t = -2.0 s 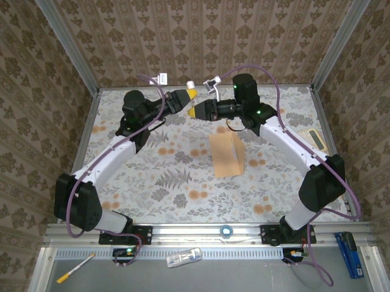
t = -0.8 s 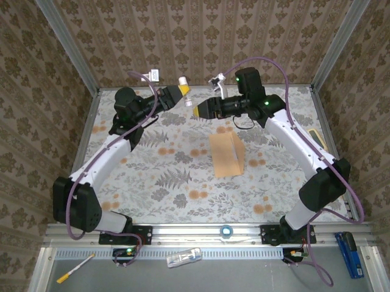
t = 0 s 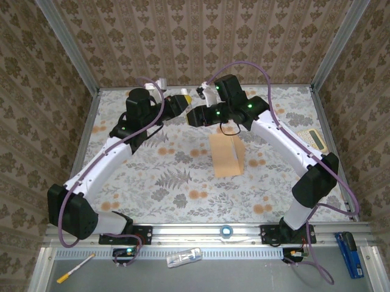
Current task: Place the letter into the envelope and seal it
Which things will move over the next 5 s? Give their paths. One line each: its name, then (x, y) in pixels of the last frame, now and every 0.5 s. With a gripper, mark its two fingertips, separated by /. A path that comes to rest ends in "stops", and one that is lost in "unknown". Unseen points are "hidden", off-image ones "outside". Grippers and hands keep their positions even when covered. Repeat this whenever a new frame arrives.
white glue stick: (187, 101) (186, 100) (186, 100) (185, 100) (184, 95) (183, 90) (183, 86) (183, 84) (183, 82) (182, 89) (184, 94)
robot's left gripper: (187, 101)/(189, 100) (186, 100)/(188, 99) (186, 100)/(188, 99) (185, 99)/(187, 98) (184, 97)/(186, 96) (183, 86)/(184, 85) (185, 87)/(186, 87) (186, 83)/(186, 83) (186, 81)/(186, 82) (183, 87)/(183, 86) (184, 93)/(185, 92)
robot's right gripper: (187, 120)/(195, 118) (185, 115)/(190, 114) (184, 117)/(189, 116) (184, 117)/(187, 117) (182, 115)/(184, 115) (180, 106)/(180, 107) (182, 108)/(182, 108) (182, 104)/(182, 104) (183, 103)/(182, 103) (188, 115)/(194, 113) (182, 116)/(189, 114)

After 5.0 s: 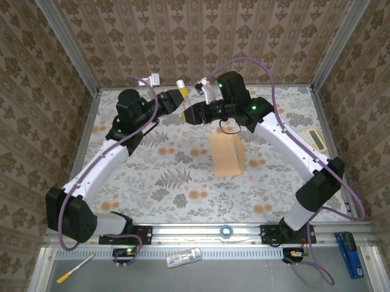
white glue stick: (184, 94) (185, 94) (186, 93) (187, 92) (187, 92) (189, 83) (190, 85) (184, 85) (176, 87) (182, 92) (183, 92)
robot's left gripper: (184, 93)/(185, 92) (185, 92)/(187, 92) (186, 90)/(187, 89) (188, 92)/(190, 91) (188, 91)/(190, 91) (191, 83)/(191, 83) (195, 83)/(194, 84) (184, 83)/(183, 83) (171, 87)/(172, 85) (182, 91)/(183, 90) (183, 91)/(183, 89)
robot's right gripper: (182, 116)/(189, 113) (183, 115)/(188, 113) (183, 113)/(186, 112) (183, 110)/(188, 109) (183, 110)/(186, 109) (183, 104)/(183, 104) (186, 106)/(185, 106) (203, 106)/(205, 105) (208, 100)/(213, 108) (193, 94)/(197, 103) (191, 91)/(193, 99)

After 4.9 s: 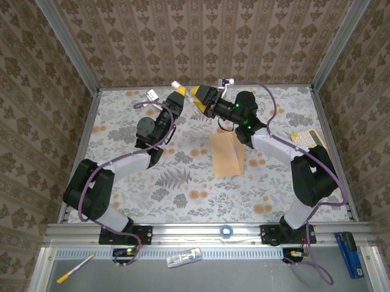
white glue stick: (183, 92) (183, 92) (183, 92) (183, 91) (182, 91) (182, 90) (187, 91) (200, 93) (213, 96) hidden hidden
robot's left gripper: (183, 90)/(183, 89) (183, 90)/(183, 89) (183, 90)/(183, 89) (182, 90)/(182, 89) (182, 90)/(182, 88) (182, 89)/(182, 88) (182, 89)/(182, 87) (182, 92)/(183, 86) (167, 91)/(172, 84) (164, 103)/(181, 100) (192, 123)/(199, 124)
robot's right gripper: (191, 91)/(193, 99) (189, 88)/(190, 95) (186, 90)/(187, 96) (187, 94)/(187, 99) (187, 94)/(187, 98) (187, 94)/(187, 98) (187, 94)/(187, 97) (189, 95)/(189, 98) (212, 97)/(214, 100) (233, 116)/(237, 118) (240, 129)/(245, 131)

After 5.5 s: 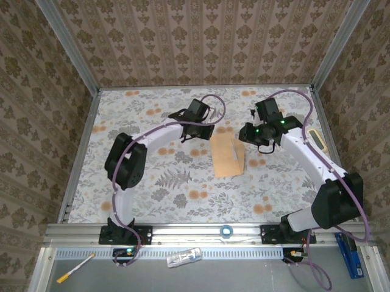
white glue stick: hidden (237, 145) (237, 147) (237, 150) (237, 153) (235, 153) (233, 149) (233, 147) (232, 153) (229, 158) (229, 155)
robot's right gripper: (241, 137)/(246, 138) (238, 144)/(242, 145) (237, 145)/(241, 146) (236, 149)/(241, 149) (236, 152)/(241, 152) (234, 152)/(238, 152) (232, 147)/(236, 147) (231, 144)/(235, 144) (230, 151)/(235, 151) (226, 158)/(231, 158) (228, 155)/(232, 155)

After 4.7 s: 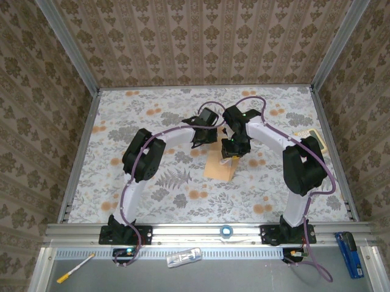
white glue stick: (228, 159) (229, 153) (231, 146) (233, 146) (231, 160) (230, 160) (228, 155) (229, 149) (230, 152) (229, 159) (229, 157)
robot's right gripper: (227, 158)/(231, 158) (229, 151)/(233, 151) (231, 144)/(235, 144) (231, 142)/(236, 142) (229, 162)/(234, 162) (228, 161)/(233, 160) (226, 153)/(230, 153) (228, 146)/(232, 146) (227, 150)/(232, 150) (227, 161)/(232, 160) (227, 157)/(231, 156)

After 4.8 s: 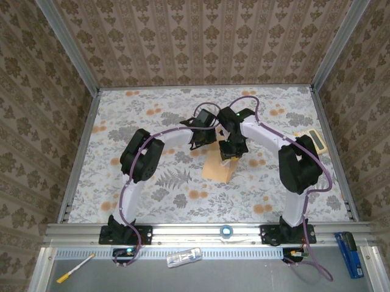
white glue stick: (229, 161) (230, 150) (230, 150) (229, 157) (229, 165) (229, 166) (231, 161) (233, 154) (235, 144) (237, 130) (230, 122)
robot's left gripper: (210, 140)/(211, 140) (210, 140)/(211, 140) (210, 140)/(210, 140) (210, 140)/(211, 140) (210, 140)/(210, 140) (210, 140)/(210, 140) (210, 140)/(210, 140) (209, 141)/(209, 141) (209, 141)/(209, 141) (199, 135)/(205, 133) (191, 123)/(202, 116)
robot's right gripper: (226, 160)/(231, 159) (228, 148)/(233, 148) (228, 149)/(232, 148) (227, 158)/(231, 157) (224, 166)/(229, 166) (225, 170)/(229, 169) (224, 158)/(228, 157) (230, 155)/(234, 154) (230, 148)/(234, 147) (234, 135)/(238, 135) (227, 130)/(231, 131)

